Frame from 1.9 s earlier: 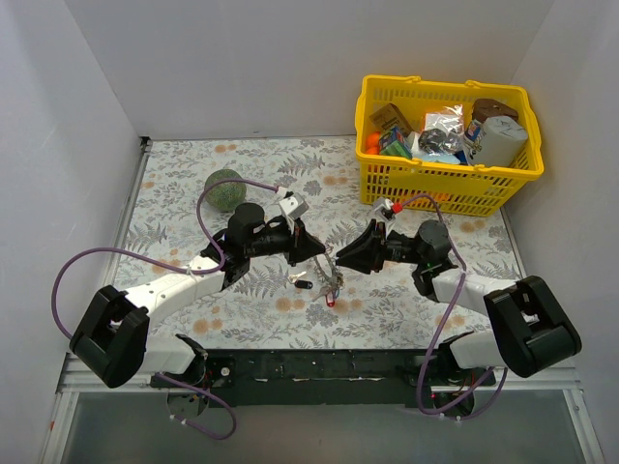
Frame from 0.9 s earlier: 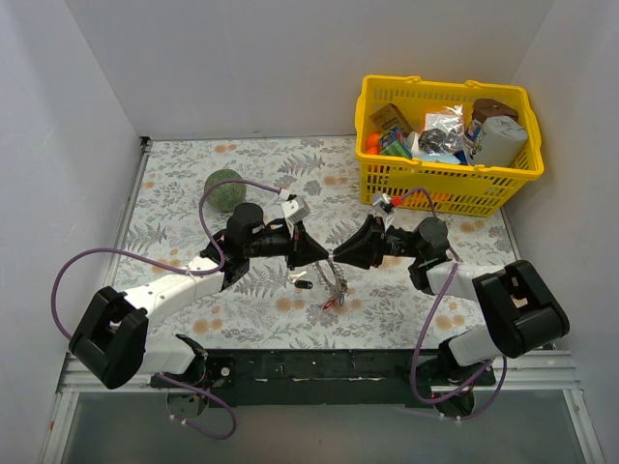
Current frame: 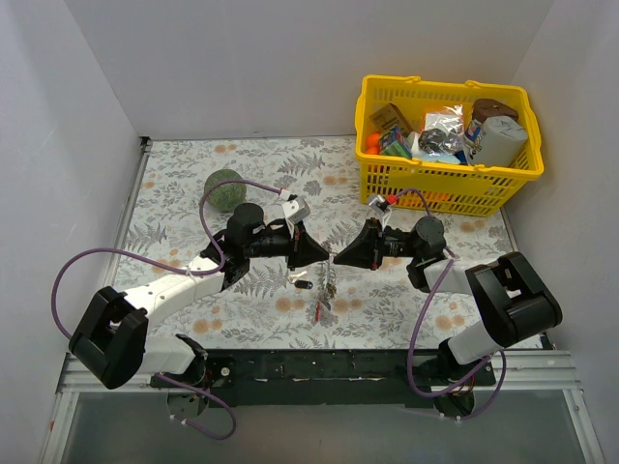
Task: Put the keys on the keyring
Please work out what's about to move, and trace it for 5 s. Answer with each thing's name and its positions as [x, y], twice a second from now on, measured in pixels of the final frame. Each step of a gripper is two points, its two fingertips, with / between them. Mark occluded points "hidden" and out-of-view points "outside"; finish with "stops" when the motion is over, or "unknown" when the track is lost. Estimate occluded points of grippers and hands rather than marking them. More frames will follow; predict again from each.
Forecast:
large metal keyring with keys and tags: [328, 277] [331, 276] [331, 275] [328, 275] [329, 275] [330, 277] [329, 277] [328, 273] [327, 271] [322, 267] [321, 261]
robot's left gripper: [329, 255]/[330, 256] [330, 257]/[331, 259] [325, 247]/[330, 255] [314, 252]/[316, 261] [324, 258]/[326, 263] [331, 257]/[332, 260] [332, 258]/[332, 260] [325, 253]/[326, 255] [326, 257]/[327, 259] [322, 254]/[323, 256] [319, 249]/[320, 251]
robot's right gripper: [333, 259]/[333, 259] [332, 258]/[332, 258] [331, 257]/[331, 257] [332, 257]/[332, 257] [332, 257]/[332, 257] [332, 257]/[332, 257] [332, 257]/[332, 257] [343, 252]/[343, 242] stops

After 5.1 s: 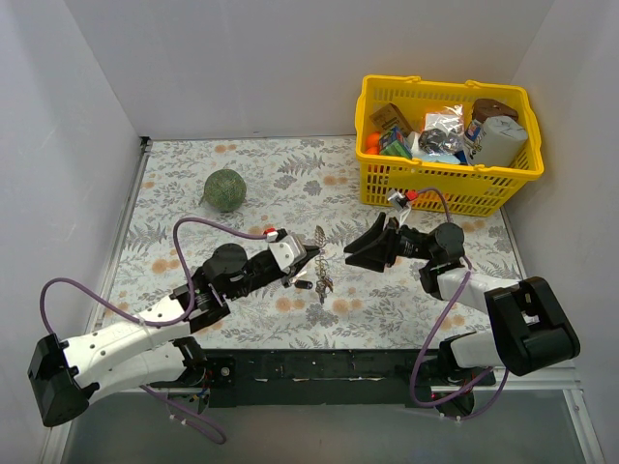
large metal keyring with keys and tags: [321, 260] [313, 253] [272, 239] [257, 236] [250, 234] [247, 233] [249, 234] [253, 235] [266, 247] [295, 264] [311, 272]
small key with black tag: [301, 281] [301, 281] [301, 281] [301, 281] hidden [296, 282] [301, 279] [311, 274] [333, 261] [338, 262] [338, 266]
robot's left gripper: [318, 247]/[320, 249] [305, 235]/[307, 237] [261, 215]/[263, 216] [242, 211]/[244, 211] [237, 209]/[239, 210] [234, 208]/[236, 208] [234, 208]/[236, 208] [238, 211]/[239, 211] [259, 224]/[260, 225] [290, 239]/[291, 241] [308, 251]/[309, 252]
robot's right gripper: [346, 258]/[344, 248] [343, 259]/[345, 244] [334, 262]/[342, 251] [314, 266]/[324, 255] [291, 278]/[303, 267] [289, 284]/[297, 276] [295, 281]/[295, 281] [304, 269]/[304, 269] [336, 251]/[336, 251] [340, 251]/[340, 251] [339, 255]/[339, 255]

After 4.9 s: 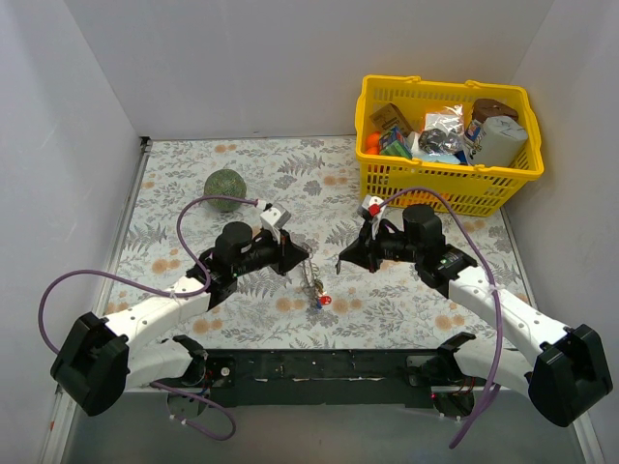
large metal keyring with keys and tags: [311, 273] [311, 272] [314, 274] [316, 275] [316, 277] [317, 280] [317, 283] stops
small key with black tag: [339, 266] [337, 268] [332, 269] [328, 271] [326, 273] [325, 273] [324, 273] [324, 276] [325, 279] [326, 284] [326, 284]
robot's left gripper: [307, 252]/[309, 253] [308, 251]/[310, 252] [315, 258]/[317, 260] [319, 261]/[320, 263] [319, 262]/[320, 263] [319, 261]/[320, 263] [315, 265]/[316, 267] [315, 265]/[317, 267] [318, 268]/[319, 269] stops
robot's right gripper: [339, 255]/[339, 255] [337, 261]/[337, 261] [333, 259]/[333, 259] [326, 264]/[326, 264] [324, 262]/[324, 262] [323, 261]/[323, 261] [323, 262]/[323, 262] [322, 265]/[322, 265] [328, 268]/[333, 248] [329, 281]/[327, 268] [327, 278]/[325, 268]

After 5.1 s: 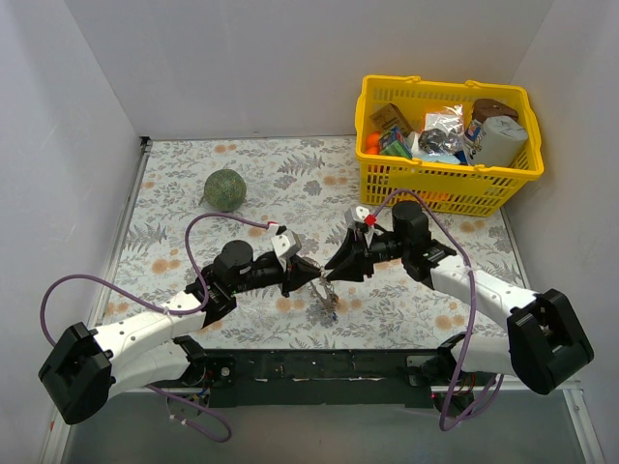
robot's left gripper: [321, 271]/[322, 273] [320, 273]/[321, 275] [320, 272]/[321, 274] [319, 269]/[320, 271] [311, 250]/[323, 274] [315, 258]/[317, 272] [324, 267]/[324, 275] [325, 269]/[325, 275] [328, 272]/[329, 275] [328, 269]/[330, 275] [321, 261]/[325, 270]

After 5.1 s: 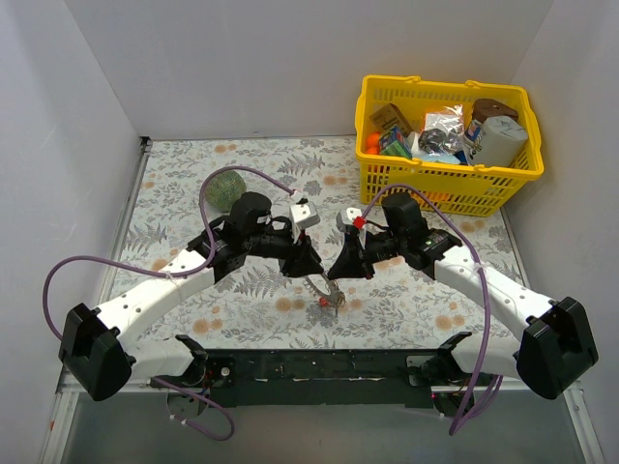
large metal keyring with keys and tags: [322, 285] [322, 285] [322, 285] [323, 287] [323, 287] [322, 287] [322, 286] [324, 278] [324, 277] [323, 279] [328, 273]
small key with black tag: [330, 284] [330, 284] [330, 284] [328, 286] [326, 286] [326, 285] [326, 281] [327, 277] [327, 278] [328, 276] [333, 271]
robot's left gripper: [321, 262]/[324, 270] [323, 270]/[324, 276] [325, 271]/[325, 273] [323, 273]/[324, 275] [321, 275]/[321, 277] [319, 273]/[320, 275] [319, 271]/[319, 273] [321, 265]/[321, 267] [322, 266]/[322, 268] [322, 265]/[322, 267] [323, 247]/[327, 265]
robot's right gripper: [327, 275]/[327, 275] [327, 275]/[327, 275] [327, 275]/[327, 275] [326, 278]/[324, 266] [325, 276]/[324, 267] [329, 276]/[327, 268] [330, 269]/[328, 259] [329, 272]/[327, 261] [328, 269]/[326, 263] [326, 264]/[326, 264] [325, 255]/[325, 255]

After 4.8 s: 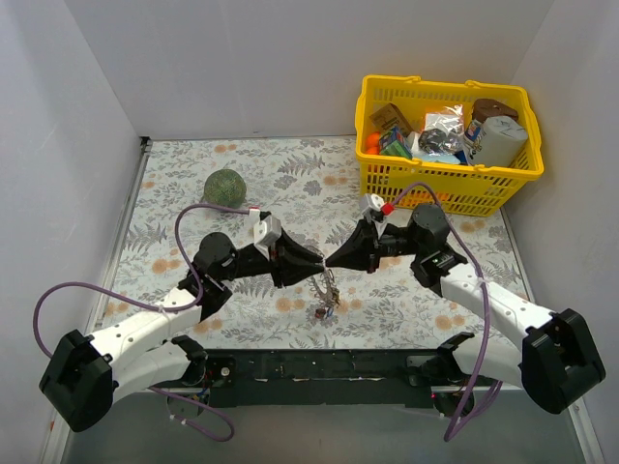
large metal keyring with keys and tags: [325, 279] [333, 262] [337, 272] [337, 277] [337, 277] [337, 277] [334, 269] [334, 265] [332, 264] [335, 267] [335, 268]
small key with black tag: [329, 275] [340, 264] [345, 272] [345, 279] [344, 278] [344, 278] [340, 268] [340, 263] [339, 264] [339, 267] [339, 270]
robot's left gripper: [323, 258]/[325, 267] [325, 248]/[330, 267] [330, 255]/[333, 268] [335, 256]/[336, 266] [340, 263]/[340, 269] [340, 266]/[340, 267] [336, 256]/[336, 258] [335, 246]/[336, 248] [335, 248]/[336, 251] [336, 253]/[336, 255] [336, 253]/[336, 256]
robot's right gripper: [325, 261]/[325, 261] [334, 248]/[334, 248] [341, 263]/[341, 263] [340, 268]/[340, 268] [339, 267]/[339, 267] [339, 268]/[339, 268] [335, 257]/[337, 244] [340, 248]/[342, 236] [343, 260]/[342, 245] [343, 257]/[342, 248] [341, 257]/[341, 257]

